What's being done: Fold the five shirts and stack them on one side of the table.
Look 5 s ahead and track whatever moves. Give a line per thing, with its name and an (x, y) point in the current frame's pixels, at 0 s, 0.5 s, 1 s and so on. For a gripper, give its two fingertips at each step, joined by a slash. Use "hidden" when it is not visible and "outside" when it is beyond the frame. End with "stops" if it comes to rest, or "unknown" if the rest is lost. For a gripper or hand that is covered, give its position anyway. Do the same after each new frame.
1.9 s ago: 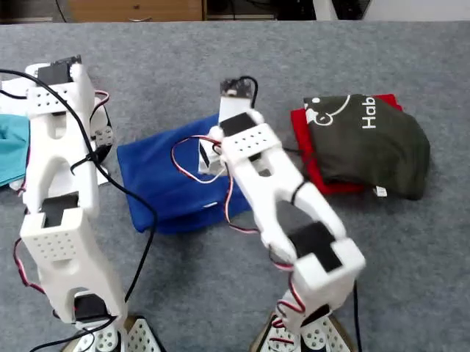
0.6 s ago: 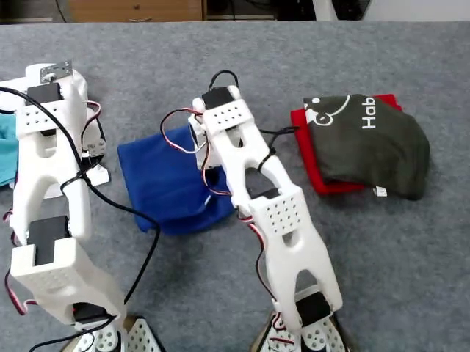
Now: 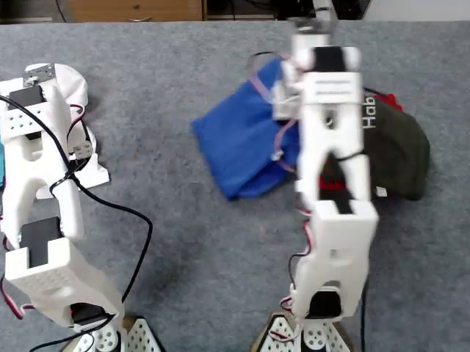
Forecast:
blue shirt: (264, 131) (319, 129) (359, 126) (373, 125) (369, 136) stops
teal shirt: (21, 147) (21, 147) (21, 147) (21, 147) (21, 147) (21, 147) (21, 147) (23, 147) (37, 139) (182, 199) (181, 203)
left gripper: (82, 172)/(75, 173) (82, 172)/(75, 173) (82, 172)/(75, 173) (82, 172)/(75, 173) (82, 172)/(75, 173) (41, 149)/(24, 157) outside outside (44, 97)/(38, 100) (209, 203)/(195, 219) (119, 205)/(104, 216)
right gripper: (295, 113)/(303, 111) (354, 117)/(361, 118) (398, 117)/(405, 120) (413, 119)/(421, 121) (417, 121)/(426, 125) (408, 120)/(419, 129) (405, 120)/(416, 130) (405, 120)/(416, 130) (399, 119)/(410, 128) (376, 111)/(391, 121) (240, 152)/(256, 152)

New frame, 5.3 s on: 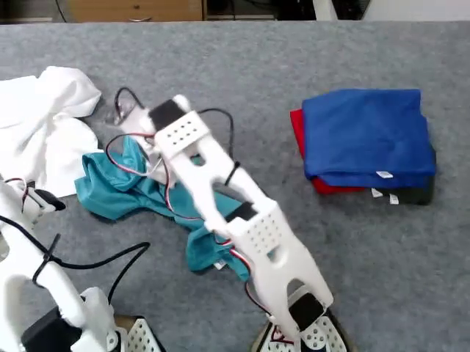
teal shirt: (181, 205) (185, 192) (201, 178) (219, 177) (223, 177) (223, 177) (223, 177) (223, 177) (223, 178) (223, 179) (215, 182)
left gripper: (65, 206)/(48, 214) (65, 206)/(48, 214) (65, 206)/(48, 214) (102, 210)/(78, 218) (201, 247)/(185, 248) (233, 268)/(221, 264) (239, 270)/(227, 263) (244, 266)/(234, 260) (249, 269)/(241, 265) (249, 276)/(242, 272) (182, 249)/(175, 246)
right gripper: (159, 176)/(175, 170) (218, 155)/(226, 152) (296, 160)/(302, 157) (330, 144)/(336, 141) (337, 124)/(349, 119) (338, 120)/(351, 114) (335, 121)/(349, 116) (333, 122)/(348, 118) (333, 123)/(348, 119) (336, 124)/(351, 120) (341, 125)/(356, 120)

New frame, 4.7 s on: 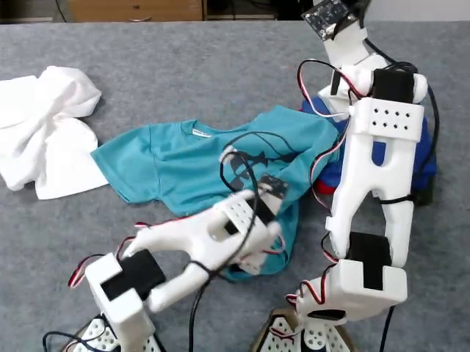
teal shirt: (223, 179) (210, 183) (164, 199) (153, 206) (156, 215) (181, 226) (206, 237) (211, 239) stops
left gripper: (249, 274)/(242, 271) (137, 232)/(130, 230) (23, 235)/(18, 236) (12, 246)/(7, 249) (13, 254)/(9, 257) (36, 258)/(31, 261) (59, 262)/(53, 265) (63, 263)/(57, 265) (67, 271)/(61, 273) (69, 276)/(63, 278) (69, 276)/(63, 278)
right gripper: (339, 125)/(354, 120) (342, 125)/(358, 120) (276, 129)/(292, 122) (230, 146)/(245, 141) (225, 165)/(237, 160) (279, 184)/(289, 180) (334, 203)/(341, 200) (290, 192)/(305, 187) (215, 163)/(234, 160) (189, 163)/(206, 161) (189, 163)/(204, 163)

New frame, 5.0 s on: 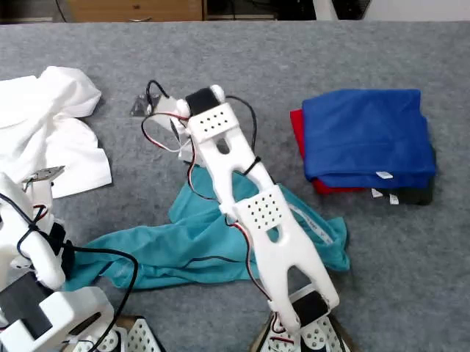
teal shirt: (211, 239) (211, 239) (211, 239) (211, 239) (189, 202) (182, 126) (231, 131) (212, 128) (193, 124) (178, 125) (180, 142)
left gripper: (69, 276)/(63, 278) (69, 276)/(63, 278) (69, 276)/(63, 278) (69, 276)/(63, 278) (46, 230)/(40, 233) outside outside outside outside (68, 63)/(62, 66) (71, 85)/(65, 89)
right gripper: (189, 163)/(204, 163) (192, 166)/(204, 165) (195, 169)/(204, 167) (198, 172)/(204, 169) (206, 126)/(212, 123) outside (439, 12)/(447, 9) (382, 26)/(389, 23) (325, 41)/(332, 38) (279, 57)/(286, 54) (280, 75)/(287, 73)

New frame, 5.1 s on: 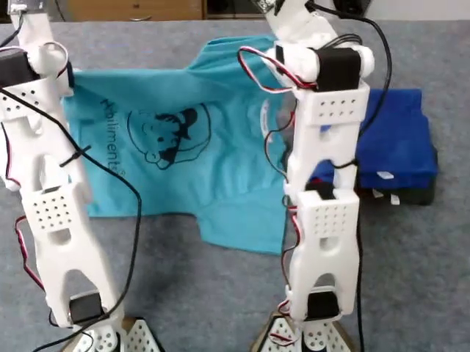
teal shirt: (181, 145) (184, 158) (188, 170) (187, 172) (187, 174) (186, 175) (184, 177) stops
left gripper: (72, 89)/(65, 93) (80, 133)/(73, 136) (88, 176)/(81, 178) (81, 172)/(75, 175) (78, 172)/(73, 174) (79, 183)/(72, 184) (79, 196)/(69, 194) (76, 180)/(61, 181) (91, 156)/(73, 158) stops
right gripper: (281, 79)/(287, 76) (281, 111)/(287, 108) (281, 142)/(287, 139) (286, 197)/(293, 194) (287, 227)/(293, 224) (286, 240)/(293, 238) (286, 251)/(295, 249) (270, 236)/(283, 234) (238, 221)/(251, 215) (222, 245)/(234, 241) (236, 235)/(249, 231)

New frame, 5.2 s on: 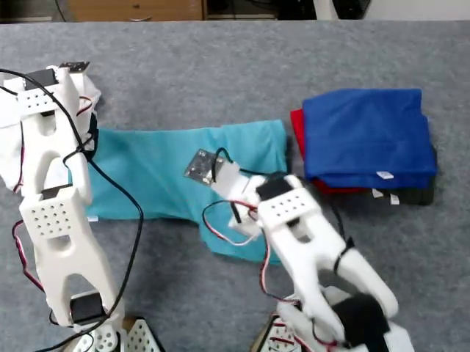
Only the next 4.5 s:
left gripper: (91, 158)/(73, 160) (87, 160)/(70, 161) (74, 149)/(59, 153) (62, 129)/(48, 138) (69, 159)/(53, 167) (84, 215)/(69, 222) (95, 246)/(80, 253) (101, 258)/(86, 264) (102, 261)/(88, 267) (102, 262)/(88, 268)
right gripper: (242, 232)/(255, 227) (247, 156)/(262, 153) (256, 126)/(271, 125) (267, 114)/(283, 112) (266, 158)/(283, 158) (252, 237)/(269, 237) (243, 266)/(260, 265) (240, 262)/(255, 261) (236, 258)/(249, 257) (237, 244)/(247, 242)

